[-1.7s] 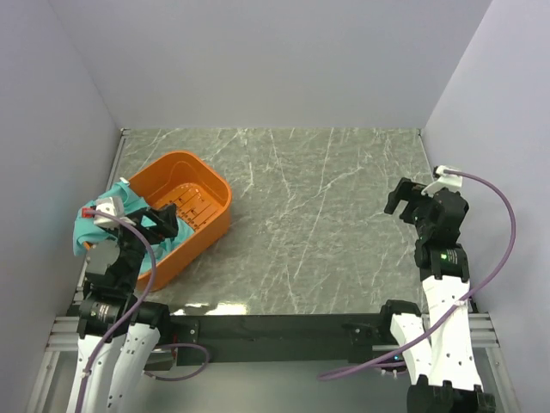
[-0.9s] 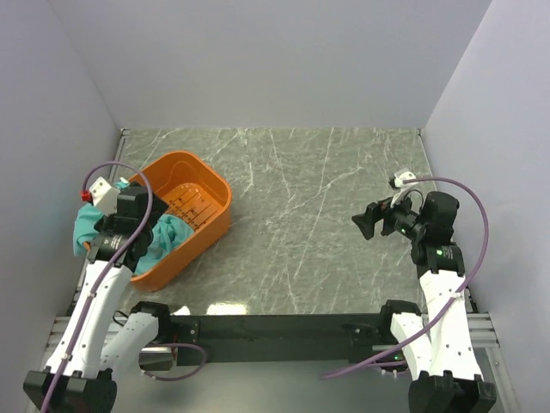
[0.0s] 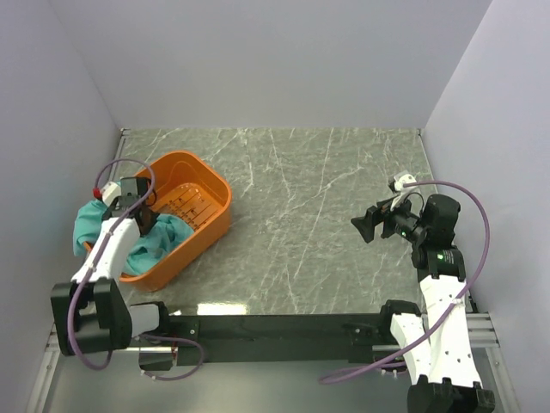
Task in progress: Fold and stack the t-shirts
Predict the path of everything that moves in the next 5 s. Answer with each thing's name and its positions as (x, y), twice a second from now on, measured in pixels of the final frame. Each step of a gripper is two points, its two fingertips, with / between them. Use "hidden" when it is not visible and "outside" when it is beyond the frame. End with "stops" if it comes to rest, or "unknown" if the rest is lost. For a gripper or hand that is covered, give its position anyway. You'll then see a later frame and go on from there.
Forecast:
teal t-shirt: (132, 231) (166, 144) (255, 140) (305, 169) (308, 205) (305, 225) stops
orange plastic basket: (156, 220) (156, 220) (156, 220) (156, 220) (156, 220) (156, 220) (153, 219) (146, 204) (135, 172) (127, 158) (127, 163)
robot's left gripper: (147, 225)/(147, 225) (146, 121)/(146, 121) (260, 66)/(260, 66) (314, 135)/(314, 135) (267, 167)/(293, 168) (206, 208)/(232, 224) (189, 223)/(209, 240) (192, 222)/(195, 223) (184, 151)/(187, 152) (172, 146)/(175, 146) (164, 131)/(189, 134)

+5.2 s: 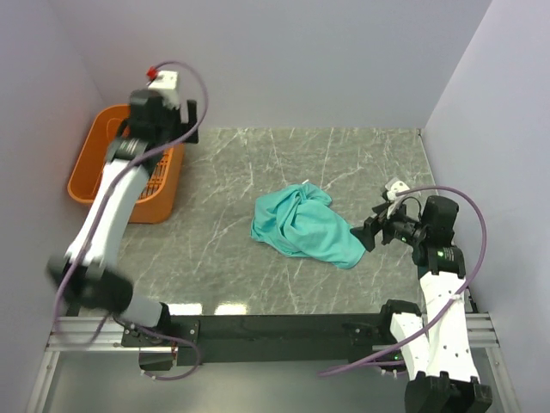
teal t-shirt: (305, 225) (305, 225) (305, 225) (305, 225) (306, 224) (311, 210) (313, 196) (312, 189) (313, 168) (310, 190) (302, 241)
robot's left gripper: (161, 125)/(194, 127) (222, 211)/(243, 210) (238, 217)/(257, 215) (248, 209)/(265, 208) (267, 209)/(267, 209) (252, 177)/(252, 177) (215, 159)/(215, 159) (206, 146)/(206, 146) (223, 124)/(223, 124) (218, 152)/(218, 152) (222, 260)/(236, 251)
robot's right gripper: (351, 228)/(371, 209) (348, 223)/(366, 211) (354, 228)/(371, 222) (357, 237)/(371, 232) (362, 241)/(363, 240) (397, 190)/(397, 190) (442, 155)/(442, 155) (449, 145)/(449, 145) (433, 124)/(433, 124) (447, 152)/(447, 152) (392, 239)/(410, 226)

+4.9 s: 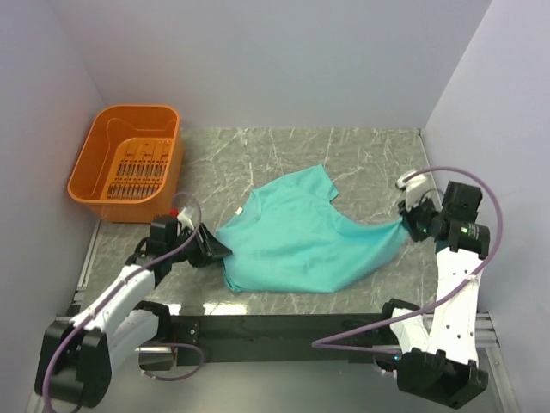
teal t-shirt: (302, 240) (301, 242) (300, 244) (300, 244) (300, 244) (288, 243) (274, 243) (273, 244) (272, 243) (284, 200) (307, 161)
robot's left gripper: (224, 257)/(231, 251) (207, 241)/(227, 229) (257, 172)/(276, 177) (282, 169)/(299, 176) (282, 172)/(296, 178) (280, 186)/(280, 186) (230, 200)/(230, 200) (228, 199)/(228, 199) (228, 196)/(228, 196) (215, 139)/(215, 139) (108, 92)/(108, 92)
robot's right gripper: (403, 223)/(405, 222) (363, 231)/(378, 216) (372, 226)/(389, 219) (386, 240)/(404, 234) (384, 242)/(401, 236) (385, 244)/(402, 238) (384, 240)/(399, 235) (376, 208)/(391, 206) (375, 209)/(375, 209) (402, 157)/(402, 157) (493, 123)/(493, 123)

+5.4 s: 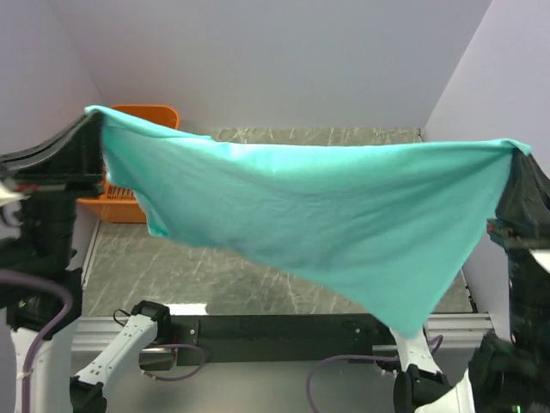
teal t-shirt: (318, 208) (294, 245) (288, 239) (288, 224) (288, 224) (288, 224) (288, 223) (288, 221) (291, 208) (332, 127) (307, 153)
robot's left gripper: (97, 106)/(97, 106) (210, 139)/(210, 139) (232, 144)/(247, 139) (215, 156)/(236, 150) (205, 252)/(223, 239) (199, 266)/(216, 250) (201, 262)/(213, 250) (207, 251)/(207, 251) (208, 235)/(208, 235) (238, 56)/(238, 56) (220, 126)/(220, 126)
robot's right gripper: (521, 135)/(521, 135) (405, 163)/(405, 163) (377, 156)/(387, 155) (370, 208)/(383, 191) (369, 267)/(374, 247) (371, 274)/(375, 255) (368, 269)/(370, 250) (367, 262)/(367, 259) (372, 236)/(372, 236) (432, 65)/(432, 65) (426, 161)/(426, 161)

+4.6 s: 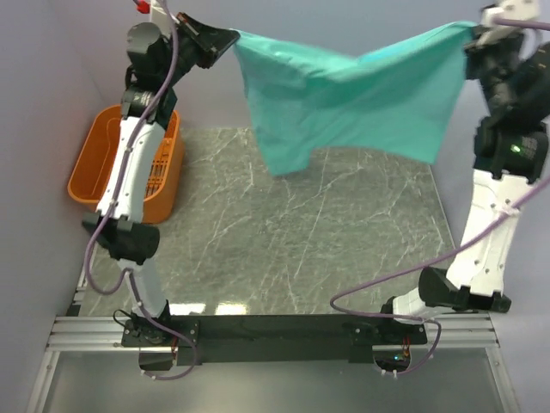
teal t-shirt: (348, 101) (297, 166) (299, 196) (303, 226) (303, 234) (303, 234) (303, 234) (303, 234) (303, 234) (300, 232) (298, 231)
robot's left gripper: (237, 33)/(237, 33) (235, 174)/(235, 174) (230, 249)/(230, 249) (224, 263)/(227, 261) (227, 199)/(244, 195) (253, 140)/(267, 138) (249, 148)/(261, 144) (259, 151)/(271, 147) (266, 154)/(268, 153) (253, 156)/(253, 156) (252, 156)/(252, 156)
robot's right gripper: (474, 26)/(474, 26) (403, 205)/(403, 205) (389, 263)/(389, 263) (390, 275)/(392, 267) (379, 239)/(393, 225) (389, 183)/(403, 186) (392, 184)/(404, 188) (391, 184)/(403, 188) (391, 184)/(404, 188) (392, 185)/(404, 189) (386, 179)/(398, 183)

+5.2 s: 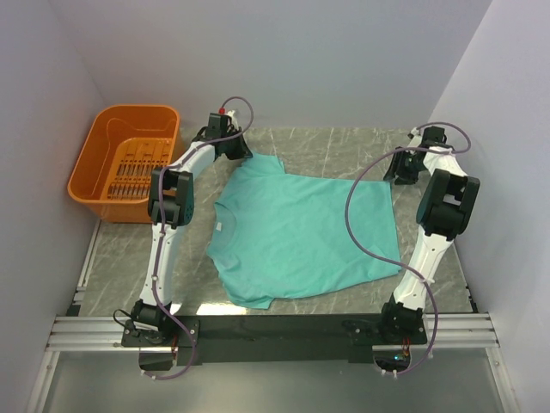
teal t-shirt: (298, 231) (298, 230) (298, 225) (306, 182) (287, 169) (296, 200) (286, 230) (283, 225) (284, 221) (284, 223) (284, 226)
robot's left gripper: (252, 156)/(252, 156) (253, 155)/(253, 155) (248, 137)/(248, 137) (230, 94)/(230, 94) (114, 28)/(114, 28) (170, 54)/(170, 54) (233, 125)/(233, 125) (244, 129)/(244, 129) (244, 138)/(244, 138) (240, 139)/(240, 139) (237, 146)/(237, 146)
robot's right gripper: (384, 179)/(394, 183) (385, 184)/(387, 185) (385, 179)/(385, 179) (416, 129)/(416, 129) (490, 112)/(490, 112) (458, 114)/(458, 114) (387, 176)/(387, 176) (379, 162)/(379, 162) (378, 165)/(378, 165) (380, 172)/(380, 172) (384, 179)/(384, 179)

